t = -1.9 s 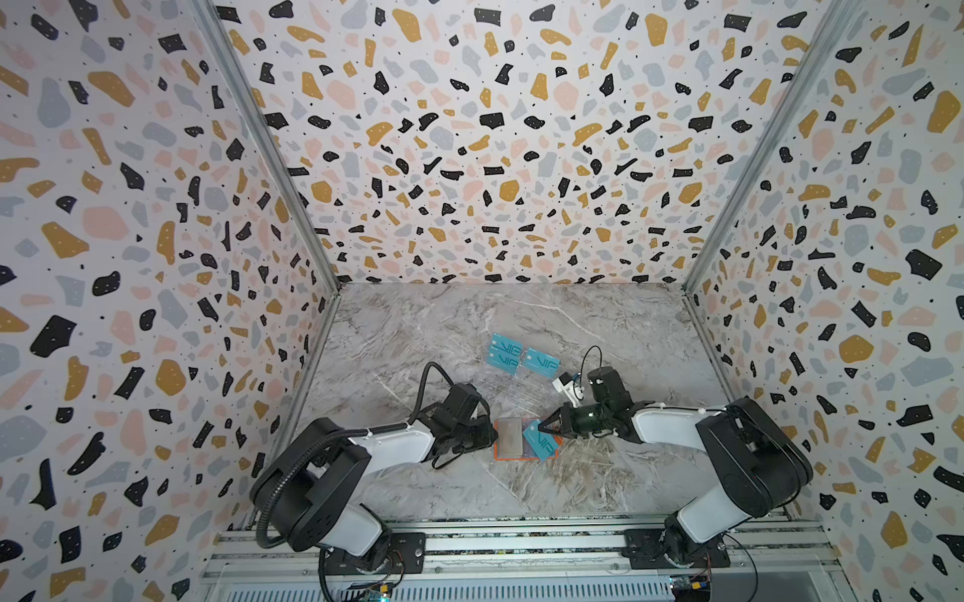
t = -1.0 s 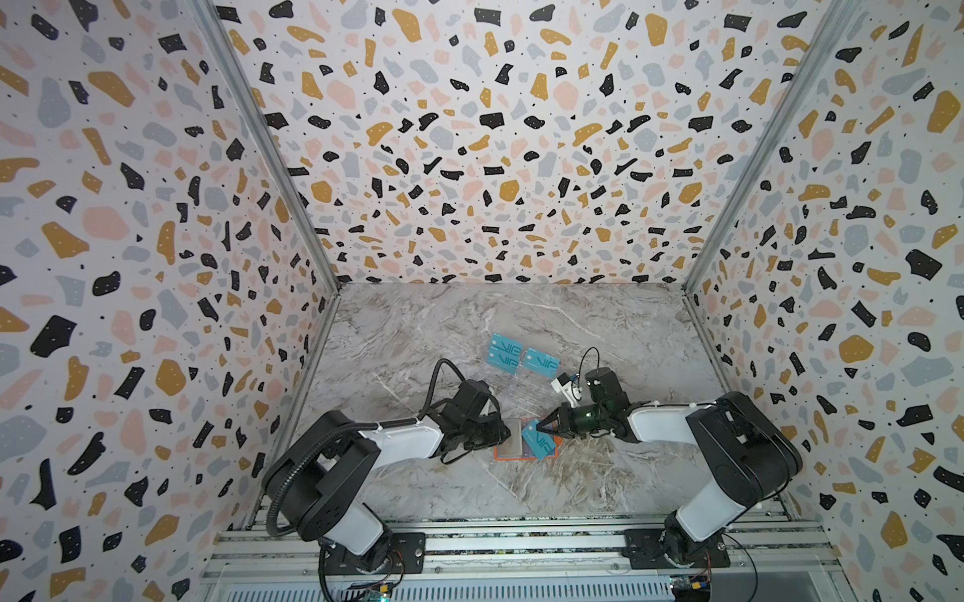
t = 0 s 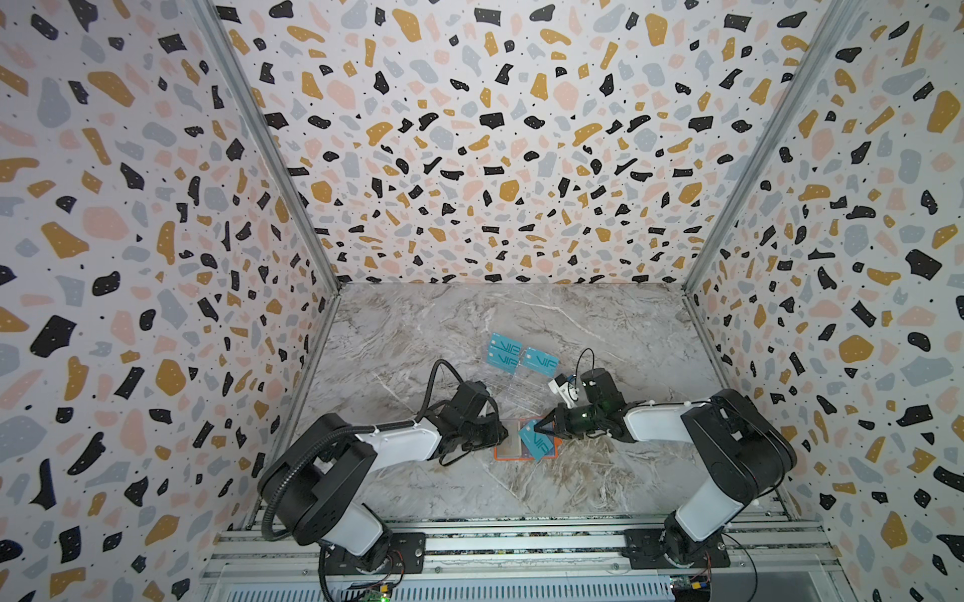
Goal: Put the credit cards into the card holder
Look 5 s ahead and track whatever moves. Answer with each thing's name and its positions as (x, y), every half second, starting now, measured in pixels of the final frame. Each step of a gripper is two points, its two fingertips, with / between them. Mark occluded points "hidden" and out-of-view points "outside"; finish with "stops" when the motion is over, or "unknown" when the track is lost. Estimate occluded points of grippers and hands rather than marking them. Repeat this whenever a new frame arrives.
teal credit card: (536, 439) (533, 439) (529, 439) (525, 439) (523, 439) (520, 439) (520, 439) (515, 439) stops
robot's right gripper: (535, 428)/(535, 428) (531, 426)/(531, 426) (528, 424)/(528, 424) (527, 426)/(527, 427) (526, 426)/(527, 426) (522, 429)/(523, 430) (521, 430)/(530, 433) (511, 440)/(521, 442) (516, 443)/(528, 445) (512, 451)/(524, 452) (503, 447)/(516, 446)

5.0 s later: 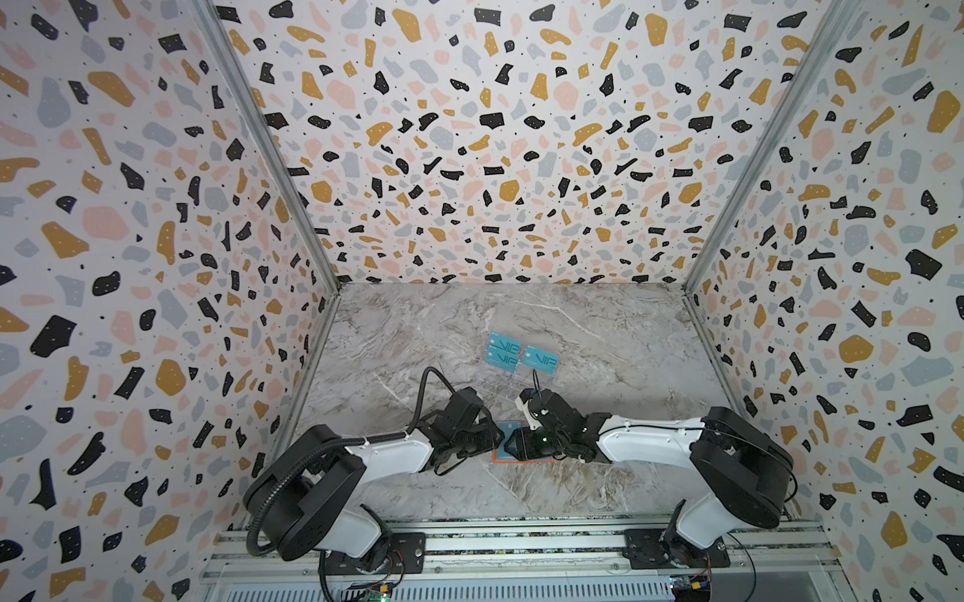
robot's left gripper: (494, 439)/(504, 436) (493, 440)/(504, 436) (490, 439)/(506, 434) (488, 441)/(507, 434) (499, 438)/(515, 430) (506, 428)/(520, 421) (512, 429)/(513, 428) (487, 427)/(491, 426) (493, 436)/(512, 433) (504, 432)/(524, 428) (510, 425)/(531, 421)
robot's right gripper: (503, 447)/(516, 446) (502, 447)/(515, 443) (517, 434)/(525, 432) (528, 434)/(530, 433) (528, 432)/(530, 431) (528, 432)/(530, 432) (525, 435)/(527, 435) (522, 433)/(524, 433) (518, 433)/(520, 433) (526, 420)/(528, 420) (531, 416)/(533, 416)

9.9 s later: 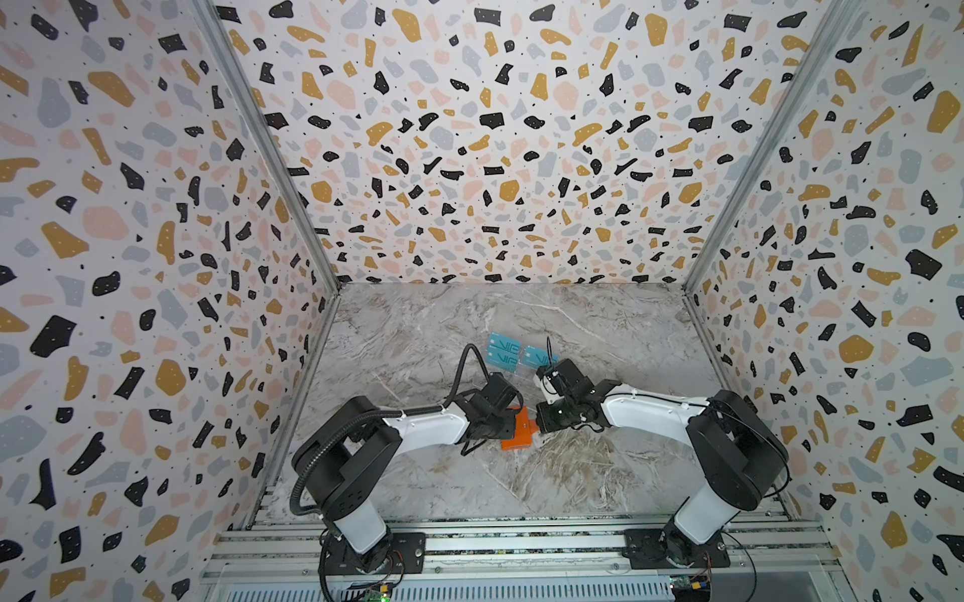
robot's right gripper: (536, 419)/(537, 419) (534, 421)/(535, 421) (529, 420)/(529, 420) (524, 422)/(525, 422) (523, 422)/(523, 422) (521, 422)/(521, 422) (518, 423)/(518, 423) stops

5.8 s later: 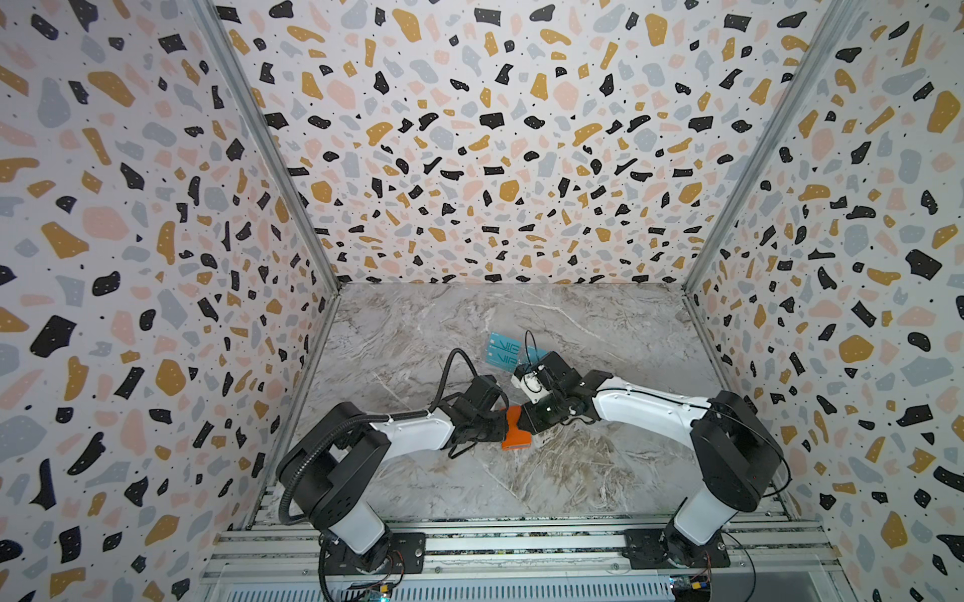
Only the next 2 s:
robot's left gripper: (499, 428)/(508, 428) (485, 403)/(510, 404) (379, 374)/(422, 365) (353, 392)/(393, 380) (349, 385)/(389, 373)
robot's right gripper: (516, 425)/(520, 423) (531, 390)/(547, 386) (611, 349)/(649, 346) (636, 369)/(673, 374) (631, 372)/(668, 374)

